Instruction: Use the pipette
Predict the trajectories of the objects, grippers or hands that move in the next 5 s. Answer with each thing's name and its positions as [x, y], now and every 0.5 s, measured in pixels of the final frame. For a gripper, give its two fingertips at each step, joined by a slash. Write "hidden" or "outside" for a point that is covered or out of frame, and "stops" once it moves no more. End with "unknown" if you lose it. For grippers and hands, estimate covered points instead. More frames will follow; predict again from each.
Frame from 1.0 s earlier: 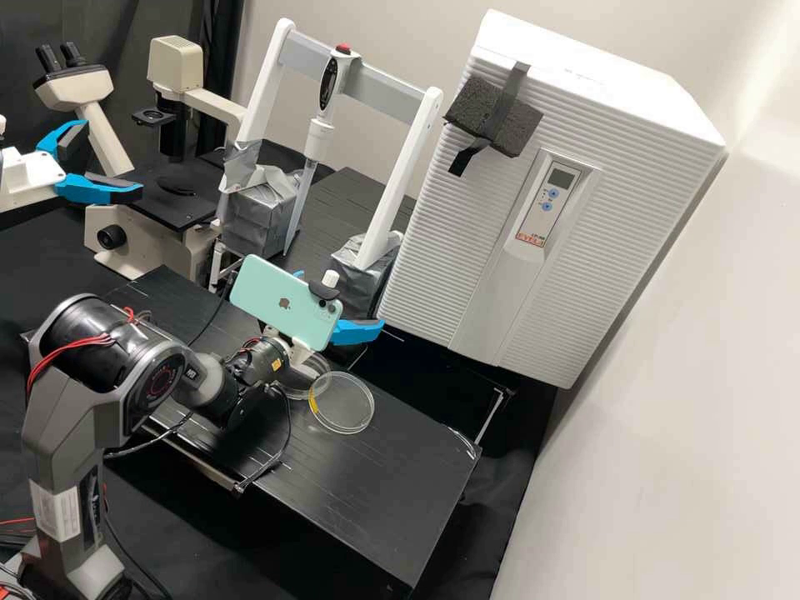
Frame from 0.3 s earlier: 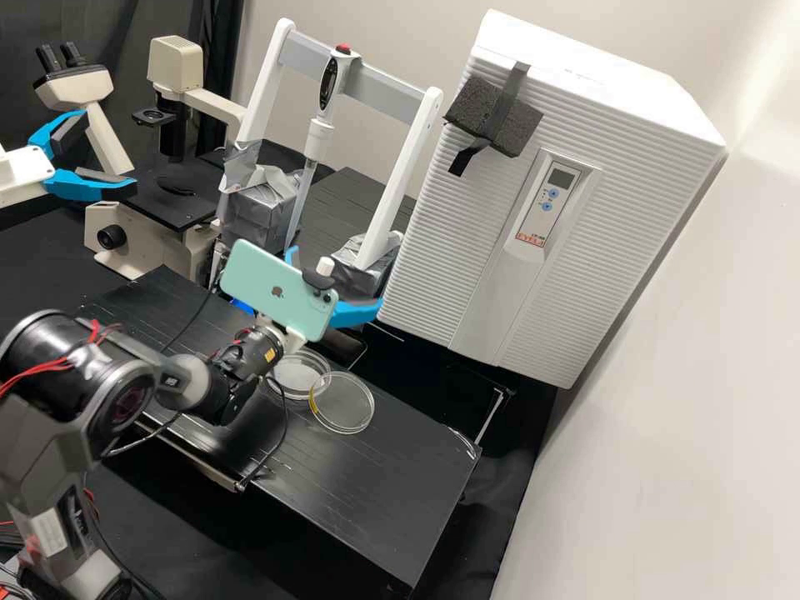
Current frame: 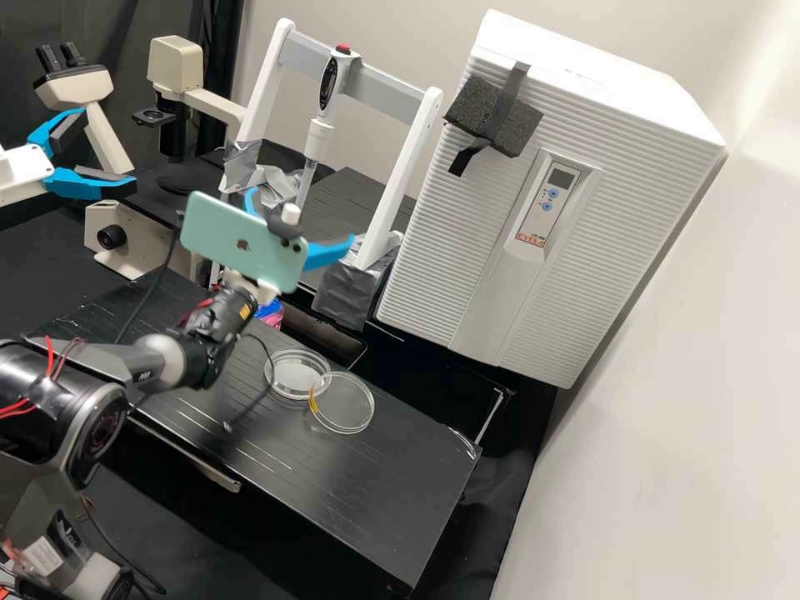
white pipette with red button: [318, 140] [318, 140] [318, 140] [318, 140] [318, 140] [321, 142] [325, 144] [321, 139] [318, 135] [324, 113] [308, 147]
robot's left gripper: [117, 183]/[72, 120] [117, 187]/[71, 124] [122, 187]/[74, 127] [125, 184]/[80, 123] [125, 182]/[79, 122] [125, 182]/[79, 122] [125, 181]/[78, 121] [124, 182]/[76, 121] [122, 184]/[74, 124] [120, 181]/[73, 126] [141, 223]/[102, 166]
robot's right gripper: [347, 238]/[253, 190] [363, 172]/[270, 123] [341, 141]/[314, 128] [348, 140]/[321, 127] [349, 136]/[322, 122] [349, 135]/[323, 122] [349, 135]/[322, 122] [341, 132]/[313, 119] [343, 124]/[315, 109] [348, 108]/[320, 89] [331, 143]/[303, 123]

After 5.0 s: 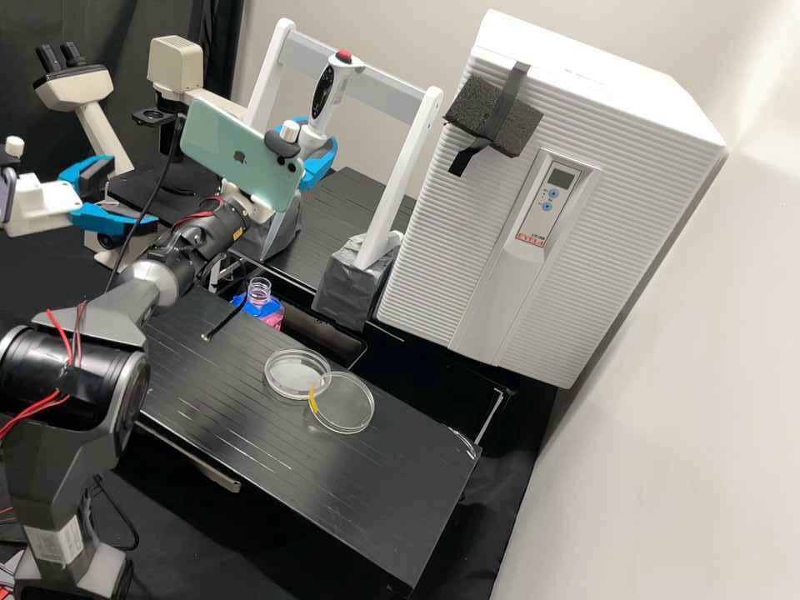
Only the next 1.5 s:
white pipette with red button: [308, 147] [299, 172] [296, 193] [306, 187]
robot's left gripper: [141, 224]/[102, 167] [155, 272]/[126, 212] [158, 295]/[133, 233] [159, 296]/[134, 234]
robot's right gripper: [331, 143]/[303, 124] [320, 170]/[294, 152] [318, 188]/[292, 171] [331, 183]/[305, 164]

